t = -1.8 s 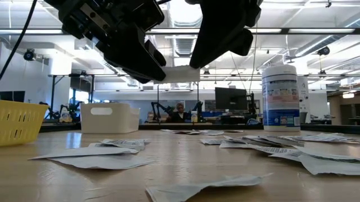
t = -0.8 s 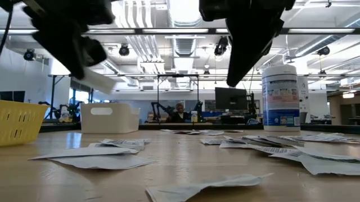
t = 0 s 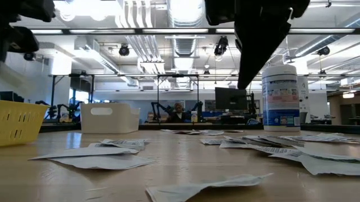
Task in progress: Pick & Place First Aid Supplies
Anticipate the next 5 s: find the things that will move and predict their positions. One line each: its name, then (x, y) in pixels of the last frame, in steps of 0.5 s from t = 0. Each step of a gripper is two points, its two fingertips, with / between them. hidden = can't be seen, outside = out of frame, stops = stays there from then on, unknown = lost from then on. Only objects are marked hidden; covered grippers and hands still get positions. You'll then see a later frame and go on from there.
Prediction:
small white wrapped bandage: (12, 80) (7, 94) hidden hidden hidden hidden hidden hidden hidden hidden hidden
robot's left gripper: outside outside outside outside outside outside (1, 63)/outside (79, 34)/(70, 26) (128, 46)/(124, 42) (166, 85)/(167, 85) (194, 97)/(195, 97)
robot's right gripper: (243, 87)/(243, 88) (249, 89)/(248, 88) (242, 88)/(242, 86) (241, 89)/(241, 87) (241, 89)/(241, 87) (246, 89)/(246, 87) (272, 81)/(272, 79) (294, 86)/(295, 84) (281, 114)/(283, 115) (267, 110)/(269, 111) (301, 134)/(303, 135)

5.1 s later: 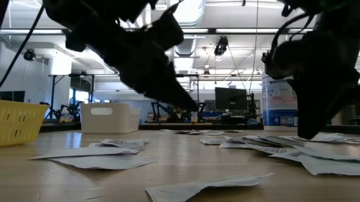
narrow wrapped bandage: (277, 141) (276, 140) (247, 138) (242, 140) (240, 140) (240, 140) (235, 137) (234, 135) (237, 137) stops
printed bandage packet: (222, 142) (222, 142) (219, 141) (214, 142) stops
robot's left gripper: (193, 107)/(195, 108) (192, 117)/(194, 120) (200, 110)/(202, 110) (205, 104)/(207, 102) (210, 116)/(210, 115) (215, 124)/(216, 124) (210, 137)/(210, 137) (210, 138)/(210, 138) (213, 133)/(213, 133) (213, 133)/(213, 133) (210, 137)/(210, 137)
robot's right gripper: (304, 138)/(307, 139) (285, 144)/(288, 145) (249, 140)/(253, 142) (240, 129)/(243, 131) (236, 121)/(240, 124) (233, 119)/(237, 122) (235, 119)/(243, 125) (239, 122)/(250, 131) (239, 124)/(249, 133) (244, 130)/(254, 138) (242, 128)/(252, 137)

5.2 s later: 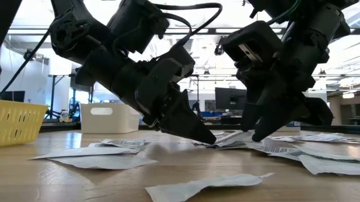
narrow wrapped bandage: (235, 138) (230, 138) (223, 141) (218, 140) hidden hidden hidden hidden hidden hidden hidden
flat white wrapped bandage: (237, 146) (236, 147) (230, 148) (223, 150) (225, 149) stops
robot's left gripper: (210, 137)/(210, 137) (211, 134)/(211, 134) (215, 128)/(216, 127) (213, 111)/(213, 111) (196, 95)/(196, 95) (179, 91)/(179, 91) (169, 95)/(169, 95) (161, 98)/(161, 98) (161, 98)/(161, 98) (150, 85)/(150, 85) (112, 81)/(112, 81)
robot's right gripper: (244, 131)/(253, 139) (236, 127)/(242, 132) (230, 151)/(230, 151) (237, 139)/(237, 139) (257, 105)/(257, 105) (336, 55)/(336, 55) outside outside outside outside outside

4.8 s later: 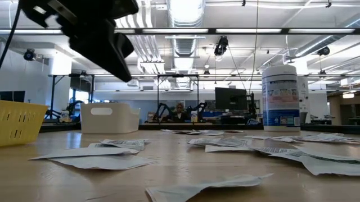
large white bandage packet: (85, 153) (85, 153) (85, 153) (85, 153) (85, 153) (85, 153) (117, 150) (148, 146) (149, 146) (154, 146) (153, 146)
large white bandage packet: (102, 161) (102, 161) (102, 161) (102, 161) (102, 161) (102, 161) (135, 156) (168, 151) (168, 151) (173, 151) (173, 151)
printed bandage packet: (125, 144) (125, 144) (125, 144) (125, 144) (125, 144) (125, 144) (140, 142) (156, 140) stops
robot's left gripper: (125, 77)/(125, 77) (115, 96)/(115, 96) (115, 108)/(115, 108) (111, 109)/(111, 109) (82, 104)/(82, 104) (76, 142)/(76, 142) (110, 167)/(110, 167) (134, 139)/(134, 139) (125, 130)/(125, 130) (122, 160)/(122, 160) (115, 167)/(115, 167)
robot's right gripper: outside outside/(323, 11) (256, 32)/(260, 42) (239, 61)/(245, 67) (227, 79)/(234, 85) (208, 69)/(213, 77) (192, 83)/(199, 94) (174, 91)/(185, 106) (173, 94)/(182, 107) (173, 94)/(185, 110) (175, 130)/(189, 145)

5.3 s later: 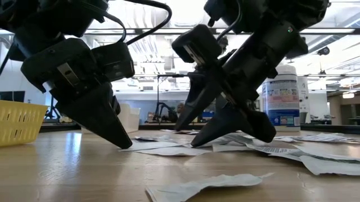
large white bandage packet: (152, 146) (147, 145) (143, 143) (141, 144) (142, 142) (141, 139) (143, 145) (140, 145) (131, 139) (119, 131) (116, 128)
large white bandage packet: (173, 151) (165, 151) (161, 151) (161, 151) (165, 151) (166, 151) (164, 151) (171, 153) stops
printed bandage packet: (212, 141) (208, 141) (201, 141) (197, 141) (197, 141) (197, 141) (197, 141) (196, 141) (192, 144) (189, 145) (189, 145)
robot's left gripper: (115, 167)/(115, 167) (113, 169)/(113, 169) (104, 175)/(104, 175) (102, 176)/(102, 176) (107, 172)/(107, 172) (115, 153)/(114, 153) (118, 142)/(118, 142) (116, 132)/(112, 129) (114, 108)/(110, 102) (115, 108)/(111, 102) (111, 109)/(108, 101)
robot's right gripper: (179, 134)/(193, 147) (170, 147)/(184, 158) (175, 151)/(189, 159) (173, 158)/(186, 165) (181, 163)/(184, 165) (181, 158)/(181, 158) (181, 147)/(181, 147) (180, 145)/(180, 145) (177, 131)/(177, 131) (163, 110)/(163, 110) (162, 108)/(162, 108)

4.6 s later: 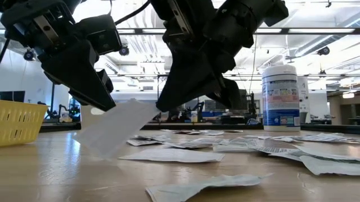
large white bandage packet: (116, 128) (116, 128) (114, 126) (114, 124) (114, 122) (112, 123) (112, 111) (119, 89) (119, 86) (118, 84) (112, 98)
robot's left gripper: (114, 108)/(110, 102) (112, 108)/(109, 100) (119, 110)/(116, 101) (120, 110)/(117, 103) (119, 106)/(119, 106) (116, 108)/(116, 108) (116, 103)/(116, 103) (123, 73)/(123, 73) (122, 64)/(122, 64) (116, 78)/(116, 78) (112, 94)/(112, 94)
robot's right gripper: (161, 108)/(161, 108) (162, 108)/(162, 108) (159, 104)/(159, 104) (159, 104)/(159, 104) (159, 104)/(159, 104) (157, 104)/(159, 106) (180, 83)/(186, 91) (207, 81)/(211, 86) (218, 89)/(220, 92) (220, 95)/(223, 98) (221, 101)/(224, 104)

